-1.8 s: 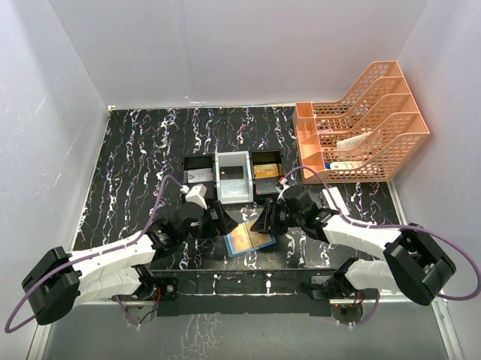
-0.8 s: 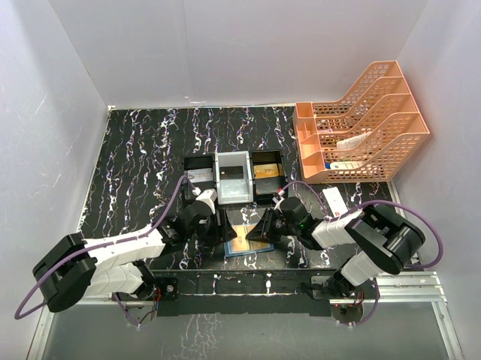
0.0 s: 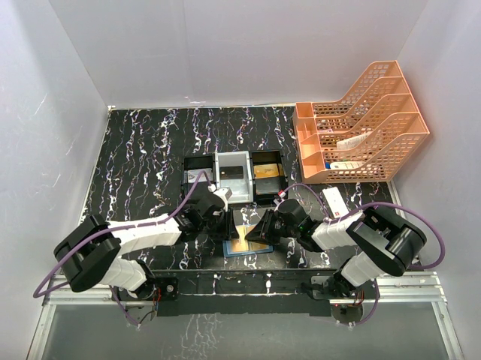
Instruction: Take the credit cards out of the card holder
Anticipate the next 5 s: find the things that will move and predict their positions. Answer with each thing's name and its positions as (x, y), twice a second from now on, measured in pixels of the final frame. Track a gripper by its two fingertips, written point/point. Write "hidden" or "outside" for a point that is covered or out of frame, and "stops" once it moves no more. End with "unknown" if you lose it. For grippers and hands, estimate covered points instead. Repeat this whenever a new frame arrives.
orange credit card: (239, 239) (238, 239) (238, 239) (238, 240) (238, 240) (242, 240) (246, 239) (247, 240) stops

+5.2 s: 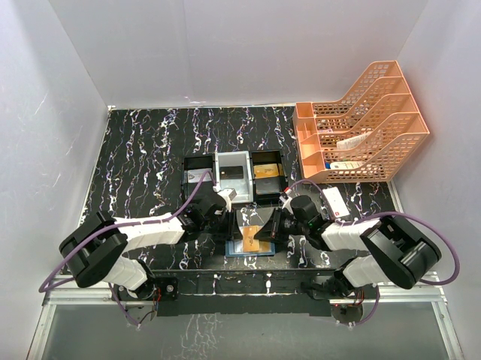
blue card holder: (250, 241) (250, 241) (250, 241) (250, 241) (249, 241) (248, 241) (247, 240) (245, 239) (242, 238) (239, 237) (238, 236)
orange credit card: (251, 238) (250, 238) (250, 238) (250, 238) (251, 238) (255, 233) (257, 231) hidden hidden hidden hidden
orange credit card: (260, 240) (260, 240) (260, 240) (260, 240) (260, 240) (259, 240) (258, 239) (256, 239) (253, 238) (250, 237) (249, 237)
robot's left gripper: (240, 237)/(242, 237) (242, 238)/(245, 239) (242, 241)/(243, 241) (242, 241)/(243, 241) (242, 240)/(242, 240) (240, 239)/(241, 239) (240, 239)/(241, 239) (231, 234)/(234, 235) (216, 223)/(229, 224) (177, 213)/(200, 207) (165, 203)/(188, 195)
robot's right gripper: (255, 237)/(255, 237) (254, 237)/(254, 237) (253, 238)/(255, 239) (251, 240)/(252, 241) (253, 238)/(253, 238) (253, 237)/(253, 237) (252, 237)/(252, 237) (266, 215)/(266, 215) (276, 190)/(276, 190) (277, 172)/(277, 172) (274, 164)/(274, 164)

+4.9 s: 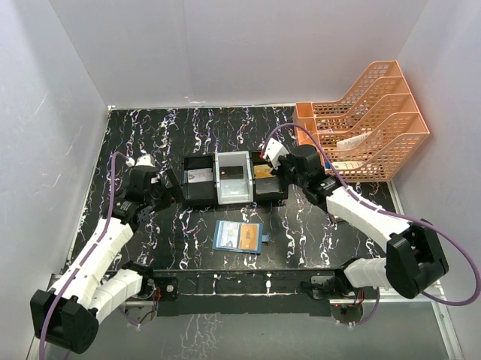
robot's left gripper: (162, 202)/(185, 193) (167, 203)/(190, 197) (167, 203)/(190, 197) (167, 204)/(190, 198) (167, 204)/(190, 198) (168, 204)/(191, 199) (171, 204)/(193, 198) (194, 209)/(210, 205) (202, 215)/(215, 212) (226, 225)/(237, 226) (239, 233)/(246, 233)
robot's right gripper: (275, 165)/(275, 165) (269, 167)/(269, 167) (266, 164)/(266, 164) (266, 167)/(266, 166) (265, 171)/(267, 163) (263, 165)/(267, 155) (254, 161)/(272, 155) (246, 210)/(250, 211) (248, 229)/(249, 229) (251, 231)/(251, 231) (254, 232)/(254, 233)

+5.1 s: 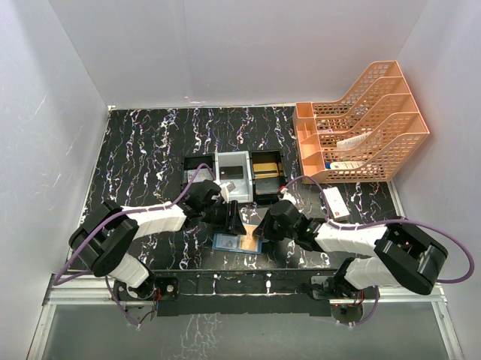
orange credit card: (249, 237) (247, 237) (247, 237) (246, 236) (244, 236) (243, 236) (241, 236) (243, 235) (238, 232) (233, 219) (226, 210)
robot's left gripper: (239, 233)/(245, 233) (239, 234)/(245, 234) (241, 235)/(245, 235) (240, 235)/(241, 235) (238, 236)/(238, 236) (235, 235)/(235, 235) (236, 234)/(236, 234) (240, 232)/(241, 232) (236, 230)/(236, 230) (231, 218)/(231, 218) (222, 208)/(222, 208)
robot's right gripper: (254, 233)/(255, 233) (256, 234)/(256, 234) (253, 233)/(254, 233) (253, 233)/(254, 234) (253, 233)/(254, 234) (255, 234)/(255, 234) (250, 238)/(251, 238) (247, 236)/(249, 237) (249, 234)/(253, 235) (243, 218)/(260, 223) (250, 212)/(265, 214)

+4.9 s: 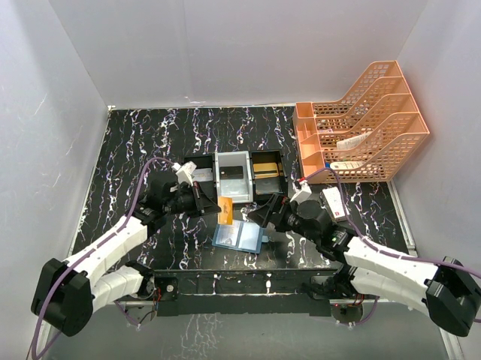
orange credit card: (225, 210) (230, 209) (234, 209) (239, 205) (254, 187) (271, 171) hidden hidden hidden hidden hidden
robot's left gripper: (221, 209)/(221, 209) (227, 205)/(227, 205) (228, 208)/(228, 208) (227, 212)/(228, 211) (197, 196)/(216, 195) (168, 197)/(193, 195) (162, 194)/(187, 191) stops
robot's right gripper: (249, 213)/(265, 216) (244, 215)/(253, 216) (237, 210)/(238, 210) (237, 210)/(237, 210) (257, 180)/(257, 180) (272, 169)/(272, 169) (274, 166)/(274, 166) (267, 163)/(267, 163) (264, 162)/(264, 162) (264, 166)/(264, 165) (263, 171)/(264, 165)

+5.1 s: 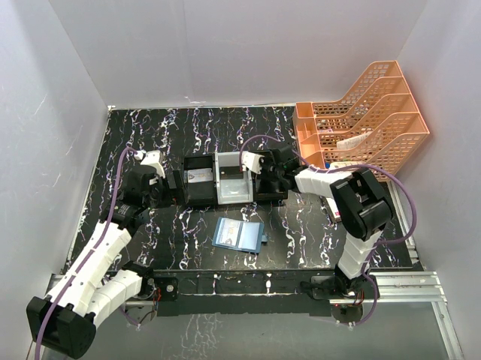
robot's left gripper: (163, 194)/(187, 192) (165, 195)/(189, 193) (166, 195)/(190, 192) (149, 198)/(175, 191) (147, 197)/(173, 190) (147, 197)/(173, 190) (159, 196)/(183, 190) (201, 220)/(213, 216) (190, 220)/(203, 214) (182, 222)/(196, 214) (195, 218)/(205, 213)
robot's right gripper: (262, 170)/(264, 164) (261, 154)/(271, 142) (253, 187)/(266, 190) (227, 215)/(246, 216) (224, 222)/(242, 223) (225, 225)/(239, 225) (225, 224)/(237, 225) (228, 225)/(237, 227) (218, 226)/(234, 226) stops

